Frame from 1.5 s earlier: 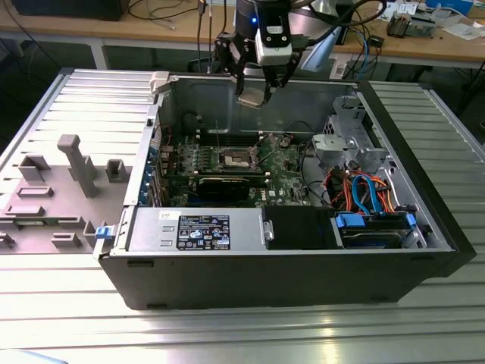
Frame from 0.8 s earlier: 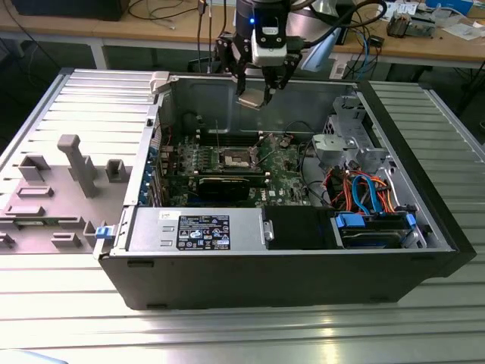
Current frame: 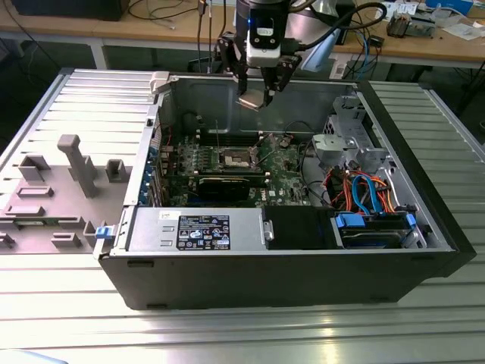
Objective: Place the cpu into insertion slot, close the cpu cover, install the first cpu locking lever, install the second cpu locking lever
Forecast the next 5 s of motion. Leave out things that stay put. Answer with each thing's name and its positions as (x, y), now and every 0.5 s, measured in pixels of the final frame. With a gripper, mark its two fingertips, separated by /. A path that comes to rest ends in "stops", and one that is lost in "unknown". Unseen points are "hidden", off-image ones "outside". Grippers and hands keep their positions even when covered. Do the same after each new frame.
silver square CPU: (252, 99) (252, 100) (252, 101) (252, 102) (252, 103) (252, 104) (251, 105) (251, 105) (250, 107) (249, 108) (247, 111)
gripper: (265, 107)/(243, 99) (265, 108)/(244, 99) (265, 109)/(245, 100) (265, 111)/(245, 101) (264, 113)/(246, 102) (263, 113)/(245, 102) (262, 114)/(245, 102) (261, 116)/(245, 104) (260, 117)/(244, 105) (259, 120)/(244, 107) (258, 123)/(244, 109)

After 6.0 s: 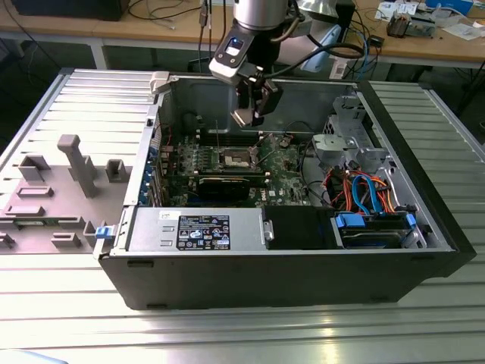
silver square CPU: (246, 116) (245, 118) (244, 119) (244, 121) (244, 122) (244, 123) (244, 125) (244, 127) (244, 128) stops
gripper: (255, 128)/(243, 114) (254, 131)/(243, 116) (253, 132)/(243, 117) (252, 134)/(244, 119) (252, 135)/(244, 120) (251, 137)/(245, 121) (250, 138)/(246, 123) (250, 140)/(246, 125) (250, 142)/(247, 126) stops

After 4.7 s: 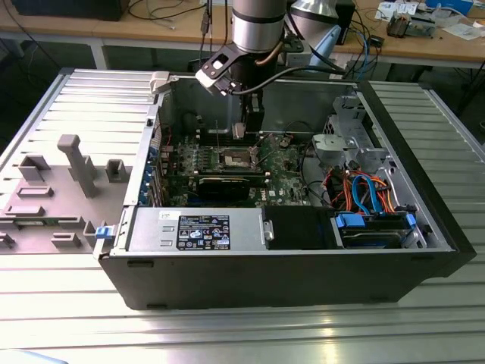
silver square CPU: (244, 130) (244, 132) (243, 134) (242, 136) (242, 139) (241, 141) (241, 143) (240, 147) (239, 151) stops
gripper: (249, 144)/(246, 129) (248, 145)/(245, 130) (246, 148)/(244, 133) (246, 150)/(244, 135) (245, 152)/(243, 138) (244, 155)/(242, 140) (243, 157)/(241, 142) (241, 160)/(239, 145) (240, 163)/(238, 149) stops

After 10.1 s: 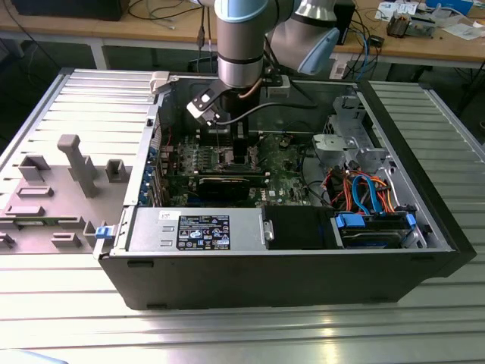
gripper: (239, 166)/(238, 150) (239, 161)/(239, 153) (239, 158)/(239, 156) (239, 157)/(239, 157) (239, 157)/(239, 157) (239, 157)/(239, 157) (239, 156)/(239, 156) stops

